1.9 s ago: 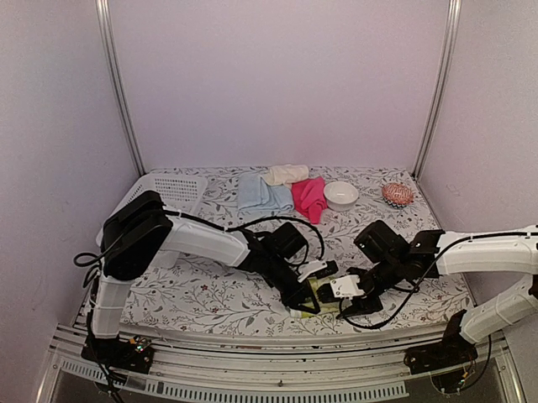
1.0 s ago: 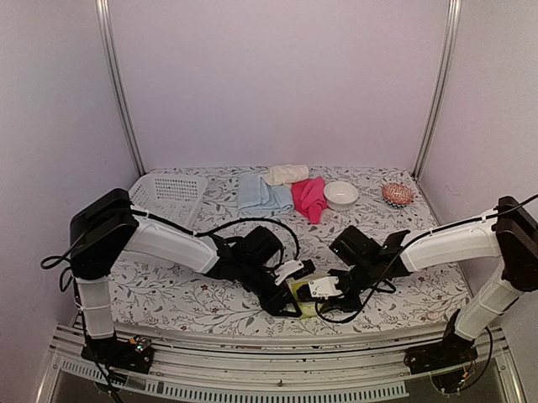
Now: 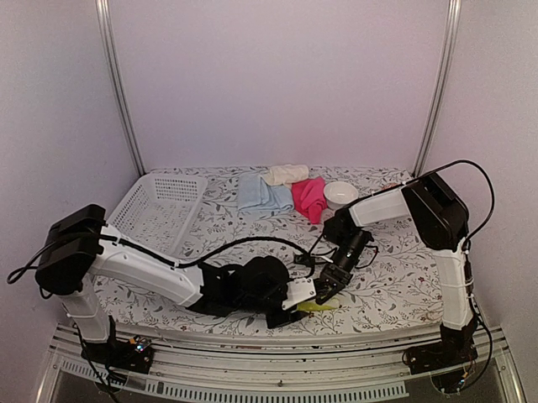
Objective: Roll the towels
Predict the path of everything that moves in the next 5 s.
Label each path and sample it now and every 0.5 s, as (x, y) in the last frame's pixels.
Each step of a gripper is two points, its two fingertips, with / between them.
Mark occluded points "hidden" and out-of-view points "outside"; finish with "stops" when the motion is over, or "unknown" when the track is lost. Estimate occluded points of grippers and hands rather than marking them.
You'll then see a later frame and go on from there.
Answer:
robot's left gripper: (303, 296)/(308, 315) (312, 295)/(314, 311) (311, 298)/(312, 305) (315, 300)/(317, 305) (315, 299)/(318, 302) (313, 298)/(316, 302) (280, 292)/(288, 303) (270, 293)/(277, 312) (294, 294)/(296, 317) (305, 297)/(304, 317) (309, 299)/(309, 309)
robot's right gripper: (319, 304)/(319, 303) (319, 305)/(319, 304) (327, 291)/(326, 287) (355, 266)/(354, 256) (339, 301)/(336, 284) (327, 300)/(325, 292) (316, 301)/(315, 296) (315, 300)/(314, 298) (318, 307)/(317, 306) (318, 306)/(318, 307) (319, 302)/(318, 304)

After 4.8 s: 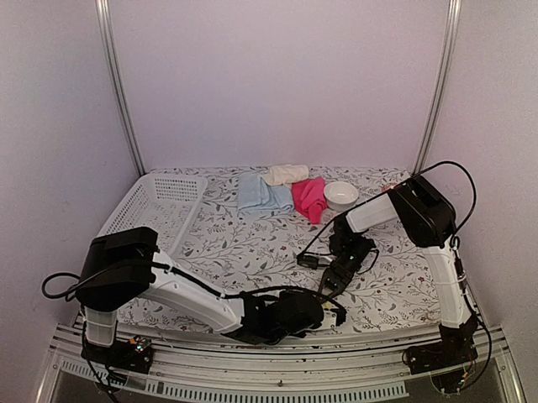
yellow-green towel: (313, 305) (308, 292) (308, 267) (265, 229) (220, 192) (183, 180) (175, 187) (175, 192) (174, 199) (174, 204) (173, 205)
robot's left gripper: (310, 295)/(309, 312) (308, 297)/(308, 305) (300, 262)/(302, 270) (269, 227)/(271, 235) (210, 187)/(213, 194) (176, 178)/(179, 184) (170, 184)/(173, 190) (168, 190)/(170, 195) (170, 196)/(175, 208) (168, 189)/(178, 212) (164, 192)/(175, 217)
robot's right gripper: (318, 304)/(317, 305) (329, 281)/(327, 283) (354, 260)/(355, 253) (352, 259)/(353, 253) (353, 260)/(352, 254) (354, 261)/(353, 255) (354, 263)/(353, 257) (353, 267)/(352, 262) stops

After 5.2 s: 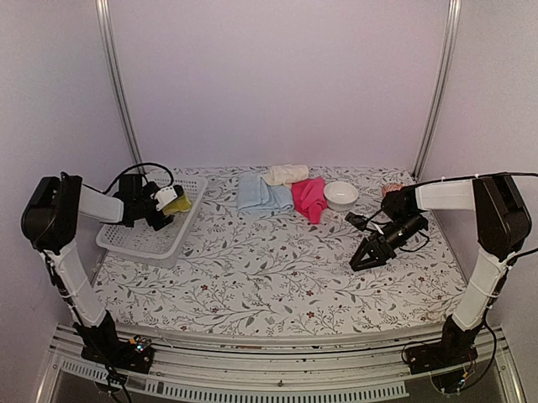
robot's left gripper: (161, 192)/(173, 216) (151, 152)/(176, 166) (156, 189)/(171, 187) (153, 218)/(161, 216) (153, 210)/(162, 209) (147, 211)/(159, 209) (153, 158)/(179, 159) (187, 147)/(217, 161) (205, 182)/(221, 190) (211, 191)/(228, 200) (209, 191)/(227, 201)
robot's right gripper: (354, 268)/(352, 265) (354, 269)/(352, 265) (354, 269)/(352, 265) (355, 270)/(353, 266) (355, 271)/(353, 267) (355, 270)/(354, 266) (367, 200)/(376, 185) (337, 170)/(348, 158) (311, 197)/(319, 188) (300, 213)/(308, 199) (306, 214)/(311, 204)

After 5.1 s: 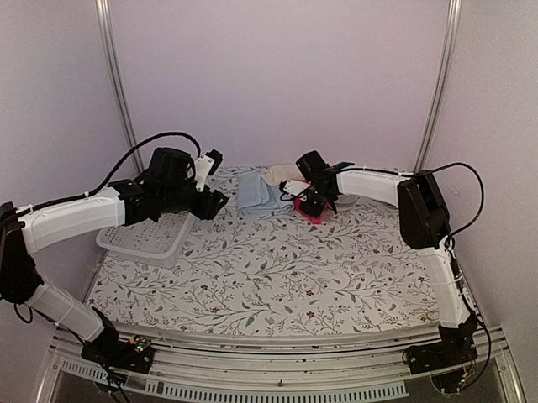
pink towel: (310, 200) (309, 201) (321, 215) (330, 225) (330, 230) (330, 228) (325, 206) (318, 246) stops
robot's left gripper: (209, 191)/(227, 201) (207, 189)/(225, 199) (207, 184)/(226, 192) (242, 215)/(253, 218) (268, 220)/(278, 222) (270, 215)/(270, 215) (258, 231)/(264, 237) (220, 234)/(229, 239) (241, 243)/(249, 245) stops
robot's right gripper: (308, 209)/(311, 203) (303, 189)/(303, 188) (317, 135)/(318, 134) (400, 224)/(401, 224) (402, 233)/(402, 232) (399, 210)/(400, 210) (416, 240)/(420, 237) (404, 241)/(407, 234) (381, 243)/(384, 239) (372, 251)/(375, 245) (369, 248)/(373, 243)

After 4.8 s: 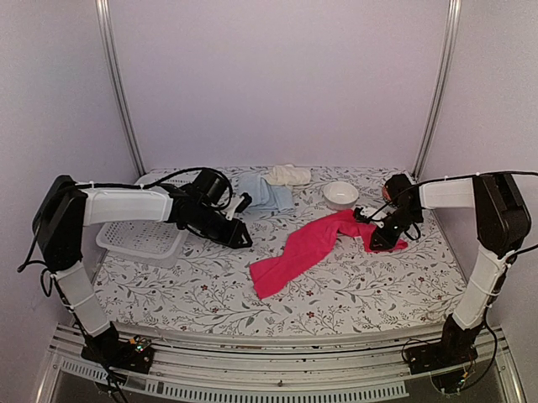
pink towel: (318, 246) (318, 246) (323, 240) (334, 233) (333, 253) (333, 253) (333, 253) (331, 245) (345, 212) (306, 263) (303, 268)
robot's left gripper: (244, 243)/(252, 245) (244, 243)/(252, 245) (243, 243)/(251, 245) (245, 244)/(253, 247) (247, 253)/(254, 255) (247, 263)/(255, 265) (251, 264)/(257, 266) (252, 254)/(252, 254) (251, 213)/(251, 213) (245, 273)/(252, 279) (232, 244)/(240, 247)
robot's right gripper: (370, 248)/(373, 243) (368, 250)/(371, 245) (371, 231)/(372, 231) (396, 162)/(397, 162) (396, 208)/(397, 208) (394, 206)/(395, 206) (394, 206)/(395, 206) (392, 204)/(393, 203) (413, 169)/(414, 169) (414, 209)/(415, 208) (403, 222)/(403, 222)

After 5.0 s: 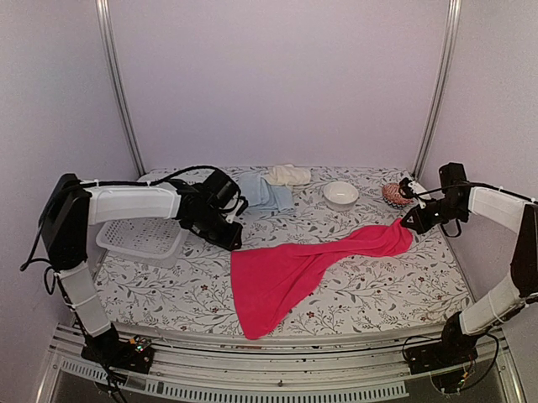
pink towel: (303, 268) (303, 268) (303, 268) (302, 267) (301, 213) (305, 175) (303, 245) (302, 276) (305, 270) stops
robot's left gripper: (232, 244)/(240, 247) (226, 248)/(236, 252) (228, 251)/(238, 255) (234, 252)/(235, 252) (222, 186)/(222, 186) (197, 145)/(197, 145) (178, 184)/(178, 184) (209, 212)/(209, 212) (216, 206)/(229, 209) (205, 220)/(219, 224) (226, 200)/(239, 204)
robot's right gripper: (402, 223)/(403, 222) (399, 223)/(400, 223) (399, 222)/(400, 222) (399, 223)/(399, 223) (412, 157)/(412, 157) (425, 134)/(426, 134) (446, 186)/(447, 185) (417, 226)/(418, 225) (406, 203)/(414, 200) (410, 229)/(418, 225) (398, 238)/(404, 236)

